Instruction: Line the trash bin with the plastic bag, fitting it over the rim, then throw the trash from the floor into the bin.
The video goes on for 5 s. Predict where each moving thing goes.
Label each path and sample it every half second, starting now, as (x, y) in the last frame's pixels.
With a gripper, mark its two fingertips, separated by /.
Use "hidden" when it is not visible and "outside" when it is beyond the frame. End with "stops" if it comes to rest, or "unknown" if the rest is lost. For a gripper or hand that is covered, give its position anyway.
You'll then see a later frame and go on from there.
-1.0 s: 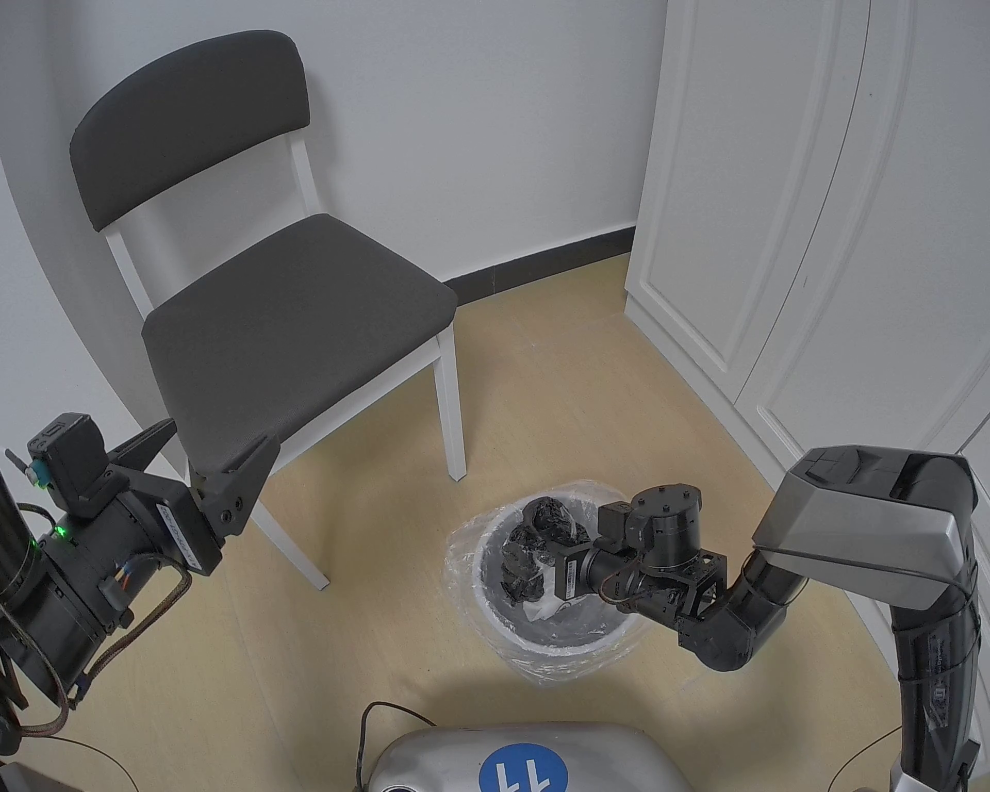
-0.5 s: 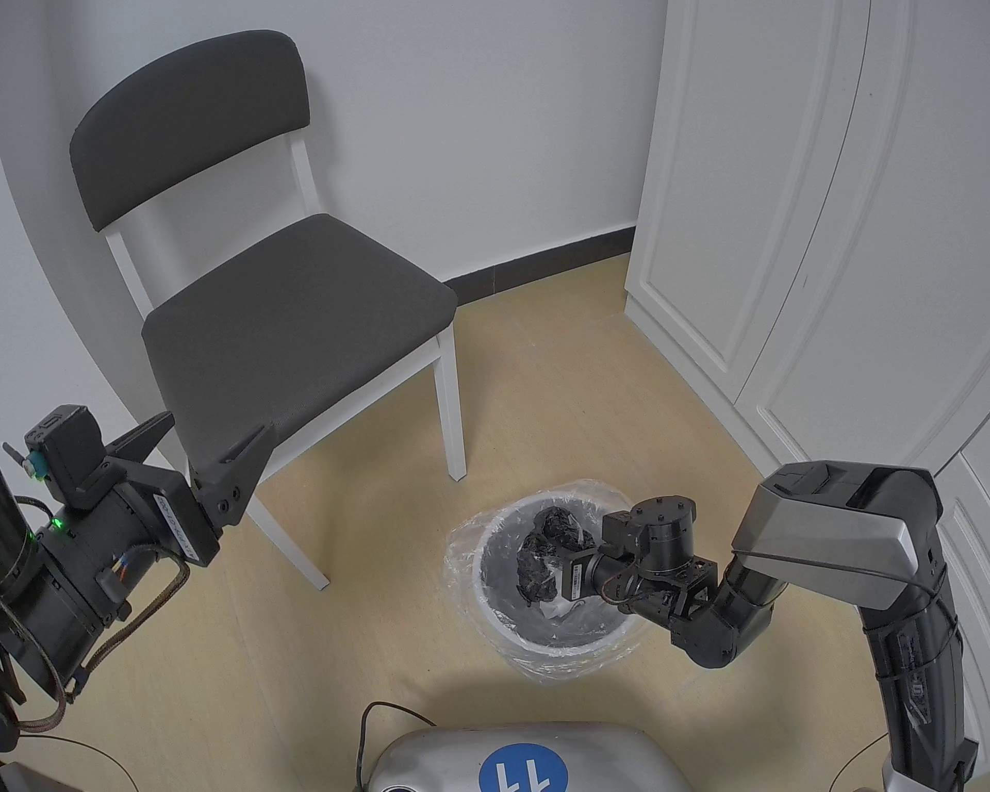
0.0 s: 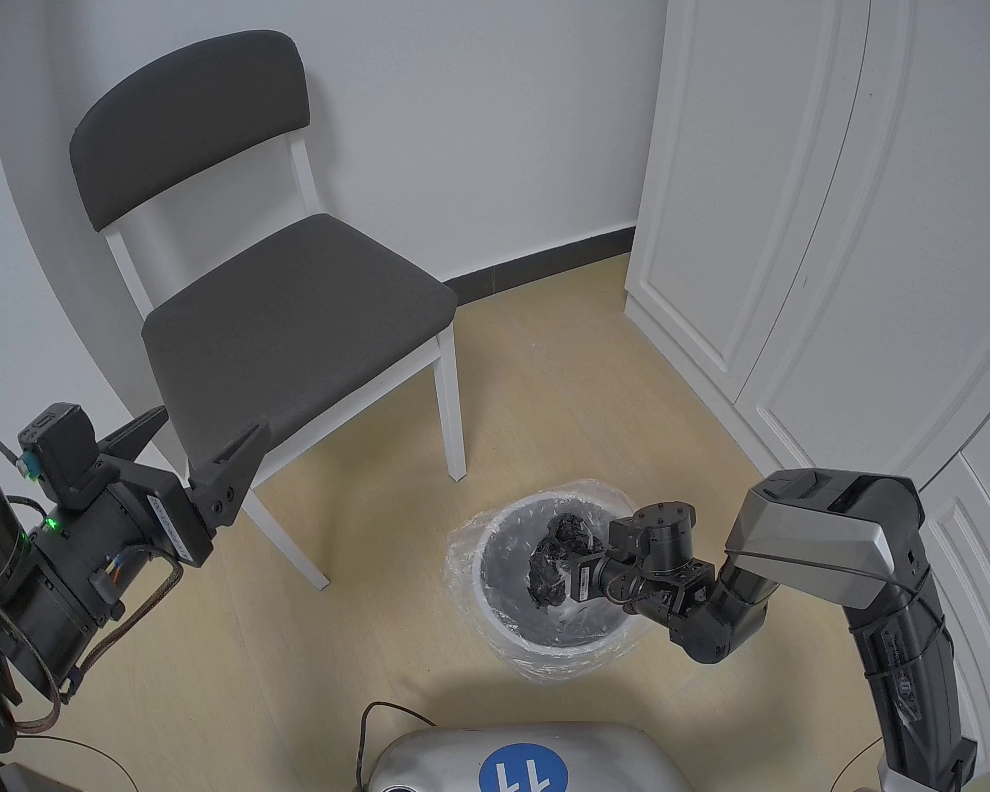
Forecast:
crumpled black plastic trash: (562, 560) (554, 571) (531, 580) stops
robot's left gripper: (165, 414)/(263, 424) (165, 417)/(263, 428) (163, 416)/(261, 426) (198, 448)/(299, 471) (295, 505)/(397, 534) (225, 481)/(327, 503) (34, 402)/(109, 400) outside outside outside (2, 640)/(65, 660)
robot's right gripper: (571, 553)/(574, 552) (561, 564)/(578, 560) (541, 557)/(601, 542) (591, 496)/(654, 479) (666, 493)/(724, 478) (712, 488)/(774, 476) (832, 386)/(895, 387) outside outside outside outside

